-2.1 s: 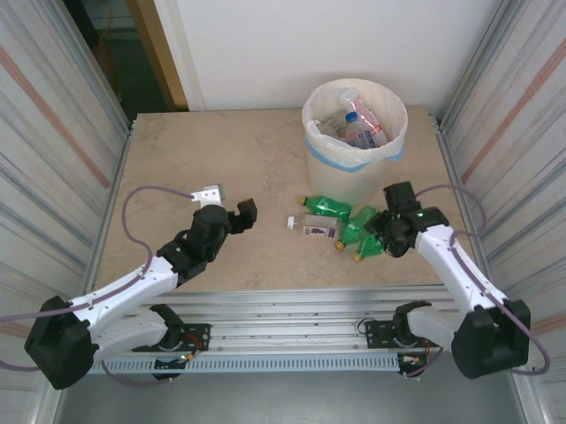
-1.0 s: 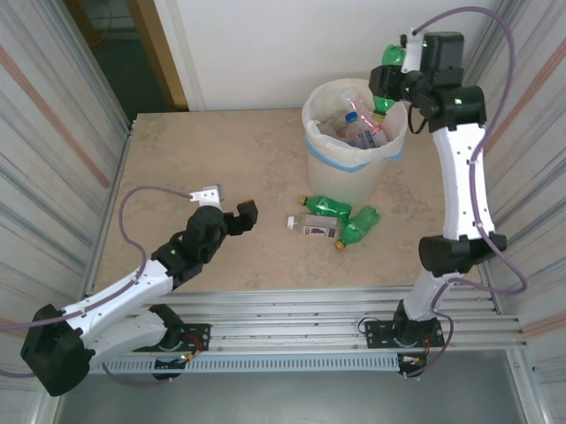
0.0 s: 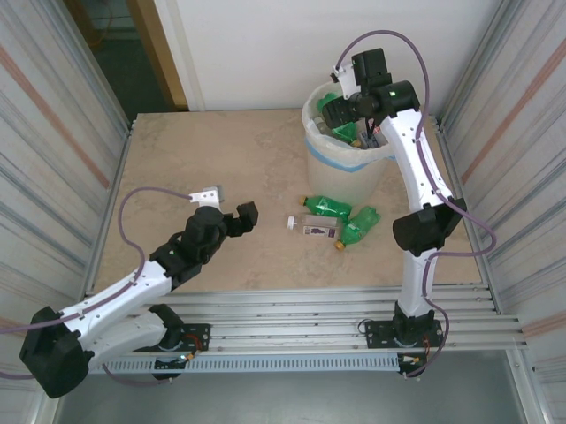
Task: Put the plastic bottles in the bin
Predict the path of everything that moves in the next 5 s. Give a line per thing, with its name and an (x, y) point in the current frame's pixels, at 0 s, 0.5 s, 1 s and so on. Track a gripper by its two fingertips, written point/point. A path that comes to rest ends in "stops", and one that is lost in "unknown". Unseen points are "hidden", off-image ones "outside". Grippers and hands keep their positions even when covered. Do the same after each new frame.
green bottle with yellow cap: (358, 227) (358, 227) (358, 227) (358, 227) (358, 227) (358, 227) (360, 227) (374, 216) (389, 206) (405, 180) (420, 122)
robot's left gripper: (222, 208)/(251, 204) (218, 208)/(247, 203) (207, 213)/(235, 208) (202, 214)/(231, 208) (201, 216)/(230, 210) stops
robot's right gripper: (331, 114)/(356, 103) (332, 106)/(366, 95) (376, 128)/(414, 132) (387, 202)/(420, 216) (353, 226)/(378, 241) (351, 222)/(370, 235) (355, 218)/(373, 231) (356, 224)/(370, 234) (370, 213)/(385, 223) (408, 174)/(425, 183) (415, 112)/(435, 120)

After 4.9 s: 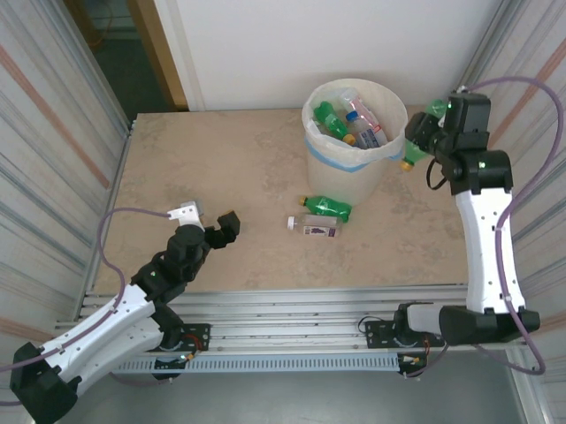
green bottle with yellow cap: (424, 133) (407, 79) (387, 100) (386, 110) (384, 115) stops
robot's left gripper: (203, 219)/(232, 213) (203, 219)/(232, 213) (204, 219)/(233, 213) (204, 220)/(234, 214) (205, 221)/(234, 215) (208, 216)/(238, 212) (215, 213)/(245, 211) (213, 212)/(243, 209) (207, 218)/(235, 211) (204, 221)/(232, 212) (202, 223)/(229, 215)
robot's right gripper: (418, 125)/(438, 134) (397, 71)/(416, 76) (379, 94)/(396, 96) (373, 105)/(398, 104) (376, 105)/(398, 103) (373, 105)/(391, 104) (363, 102)/(390, 100) (327, 142)/(360, 128) (307, 219)/(331, 200) (303, 238)/(321, 218) (306, 235)/(321, 213)

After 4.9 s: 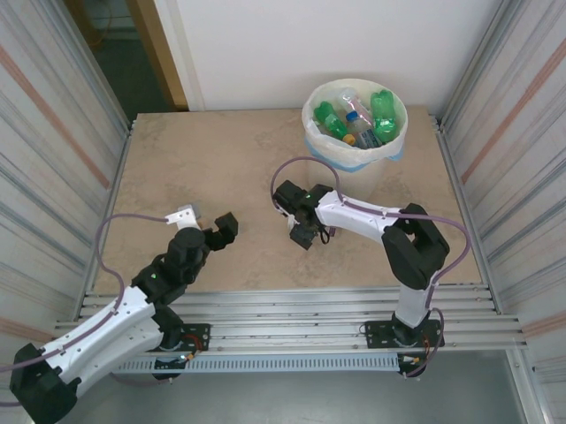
clear bottle with grape label: (315, 226) (315, 226) (315, 229) (309, 231) (291, 192) (320, 148) (350, 104) (346, 102) (335, 111) (326, 118) (326, 119)
robot's right gripper: (307, 237)/(322, 216) (305, 232)/(320, 211) (306, 234)/(316, 219) (302, 236)/(309, 227) (282, 195)/(290, 186) (333, 110)/(345, 105) (358, 84)/(367, 85) (339, 96)/(347, 98) (330, 107)/(338, 110) (329, 105)/(344, 111) (339, 104)/(359, 107)

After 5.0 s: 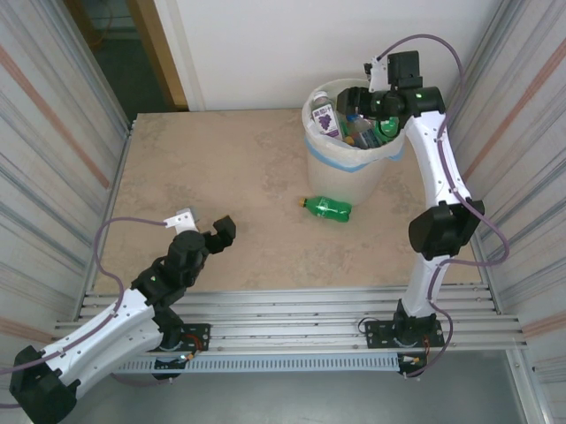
dark green labelled bottle: (326, 208) (326, 208) (326, 208) (326, 208) (326, 208) (326, 208) (326, 208) (326, 208) (317, 208) (302, 209) (288, 209)
robot's right gripper: (339, 104)/(359, 107) (320, 110)/(345, 106) (329, 111)/(346, 107) (334, 113)/(355, 109) (305, 162)/(329, 147) (304, 216)/(325, 194) (319, 215)/(337, 194) (318, 220)/(335, 199) (317, 221)/(333, 202) (312, 227)/(325, 212) (290, 228)/(300, 215)

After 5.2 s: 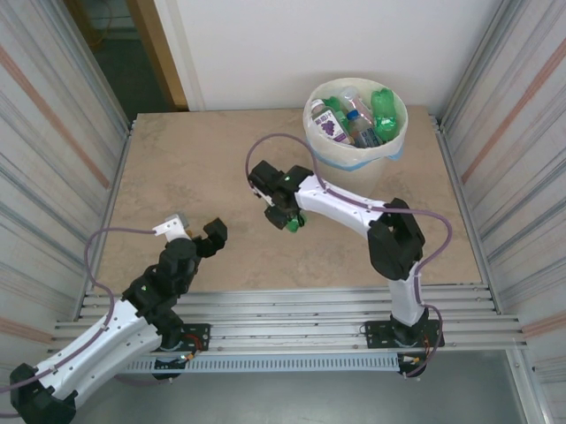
dark green labelled bottle: (282, 209) (284, 139) (359, 81) (364, 102) (362, 114) (359, 122) stops
robot's left gripper: (192, 231)/(218, 220) (192, 232)/(219, 222) (192, 232)/(219, 222) (192, 232)/(219, 222) (192, 233)/(219, 222) (192, 232)/(219, 222) (189, 232)/(216, 221) (166, 233)/(196, 220) (136, 230)/(170, 216) (143, 228)/(175, 218) (157, 218)/(188, 215)
robot's right gripper: (280, 218)/(291, 205) (283, 147)/(300, 135) (351, 95)/(370, 89) (358, 111)/(376, 106) (354, 120)/(378, 112) (346, 117)/(375, 108) (363, 116)/(400, 107) (398, 167)/(436, 170) (395, 205)/(428, 211) (393, 201)/(424, 210) (389, 200)/(419, 207)

